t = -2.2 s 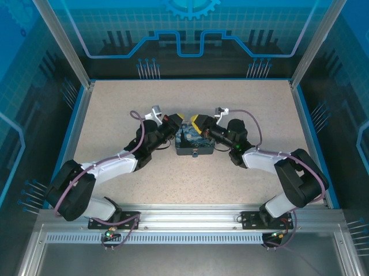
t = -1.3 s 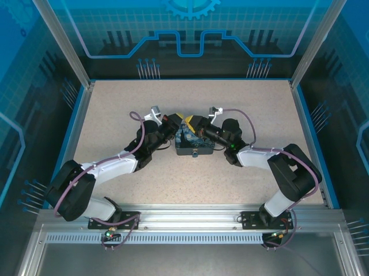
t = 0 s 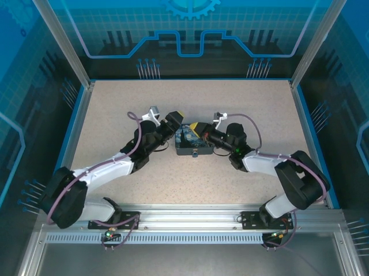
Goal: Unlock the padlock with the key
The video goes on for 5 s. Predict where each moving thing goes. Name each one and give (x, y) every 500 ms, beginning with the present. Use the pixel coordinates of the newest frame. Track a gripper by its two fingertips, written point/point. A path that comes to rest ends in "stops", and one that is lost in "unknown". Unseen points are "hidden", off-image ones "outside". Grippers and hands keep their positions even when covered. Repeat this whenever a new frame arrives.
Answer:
Starry Night tin box: (194, 138) (194, 138) (194, 138) (193, 136) (192, 135) (192, 133) (192, 132) (192, 130) stops
small silver key: (188, 127) (204, 137) (210, 144) (209, 142) (207, 140) (206, 137) (205, 133) (204, 130) stops
robot's left gripper: (178, 121)/(182, 115) (173, 140)/(186, 135) (183, 164)/(198, 163) (184, 158)/(200, 158) (185, 150)/(201, 150) (187, 151)/(203, 151) (186, 150)/(202, 153) (192, 146)/(208, 149) (193, 144)/(207, 143) (193, 146)/(205, 143) (193, 146)/(204, 142)
robot's right gripper: (191, 126)/(191, 126) (208, 137)/(208, 137) (214, 144)/(214, 144) (212, 147)/(212, 147) (209, 142)/(209, 142) (212, 129)/(212, 129) (208, 129)/(208, 129) stops

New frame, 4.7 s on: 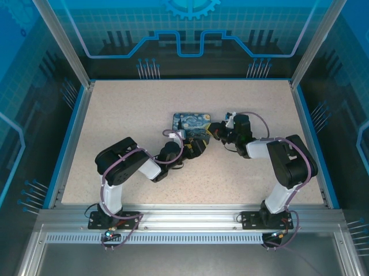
robot's left gripper: (193, 146)/(204, 143) (193, 145)/(203, 141) (191, 145)/(199, 141) (191, 146)/(195, 143) (192, 146)/(194, 145) (193, 145)/(197, 142) (194, 144)/(195, 143) (194, 145)/(194, 144) (195, 143)/(196, 142) (196, 143)/(196, 143) (194, 150)/(195, 149)

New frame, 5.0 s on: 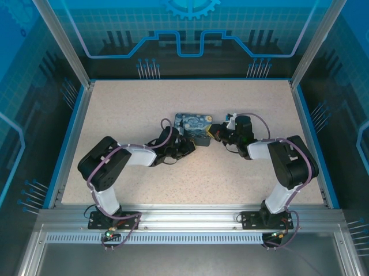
small silver key: (204, 130) (207, 132) (215, 137) (213, 150) (212, 154) (211, 151) (208, 150) (207, 145) stops
robot's left gripper: (194, 149)/(195, 149) (196, 154)/(197, 154) (197, 152)/(198, 152) (198, 148)/(199, 147) (198, 145)/(199, 145) (201, 143)/(202, 142) stops
robot's right gripper: (207, 129)/(207, 130) (208, 130)/(208, 130) (217, 134)/(217, 134) (216, 148)/(216, 148) (215, 152)/(215, 152) (215, 150)/(215, 150) (212, 148)/(212, 148) (209, 144)/(209, 144) (209, 142)/(209, 142) (209, 143)/(209, 143) (211, 141)/(211, 141)

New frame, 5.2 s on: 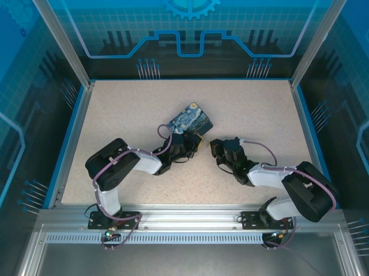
small silver key: (208, 144) (206, 144) (206, 143) (206, 142) (205, 141) (204, 140) (203, 139) (202, 139) (200, 137) stops
robot's right gripper: (211, 142)/(211, 142) (210, 142)/(210, 142) (209, 141)/(209, 142) (209, 141)/(209, 141) (208, 140)/(208, 140) (207, 140)/(207, 140) (206, 139)/(206, 139) (205, 138)/(205, 138) (202, 137)/(202, 137) stops

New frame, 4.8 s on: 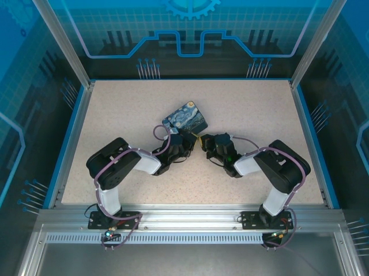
Starry Night tin box: (185, 120) (187, 121) (188, 125) (189, 130) (191, 134) stops
small silver key: (198, 137) (199, 139) (198, 143) (198, 149) (198, 155) (199, 156) (199, 155) hidden hidden hidden (199, 156)
robot's left gripper: (197, 139)/(197, 138) (197, 140)/(198, 139) (196, 143)/(197, 143) (196, 149)/(197, 148) (194, 154)/(196, 153) (189, 154)/(199, 151) (179, 147)/(191, 141) (177, 155)/(189, 148) (183, 158)/(193, 151) (186, 156)/(196, 149) (194, 153)/(204, 147)
robot's right gripper: (200, 137)/(200, 137) (201, 138)/(201, 138) (200, 142)/(200, 142) (201, 138)/(201, 149) (215, 134)/(218, 147) (210, 140)/(219, 148) (203, 148)/(212, 149) (197, 154)/(206, 153) (195, 152)/(203, 151) (194, 153)/(201, 152) (208, 145)/(214, 147)

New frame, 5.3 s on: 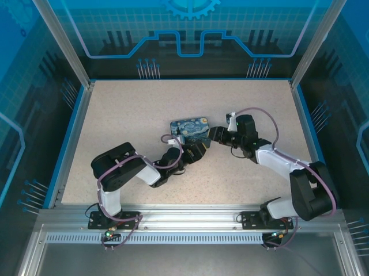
robot's left gripper: (193, 152)/(204, 147) (192, 151)/(205, 146) (192, 150)/(205, 146) (190, 150)/(201, 145) (188, 150)/(203, 144) (189, 149)/(203, 145) (190, 149)/(201, 145) (192, 148)/(204, 143) (190, 150)/(198, 146) (190, 149)/(195, 146) (191, 148)/(192, 147)
robot's right gripper: (209, 132)/(215, 134) (200, 125)/(205, 127) (196, 126)/(202, 129) (196, 126)/(201, 129) (195, 126)/(200, 129) stops

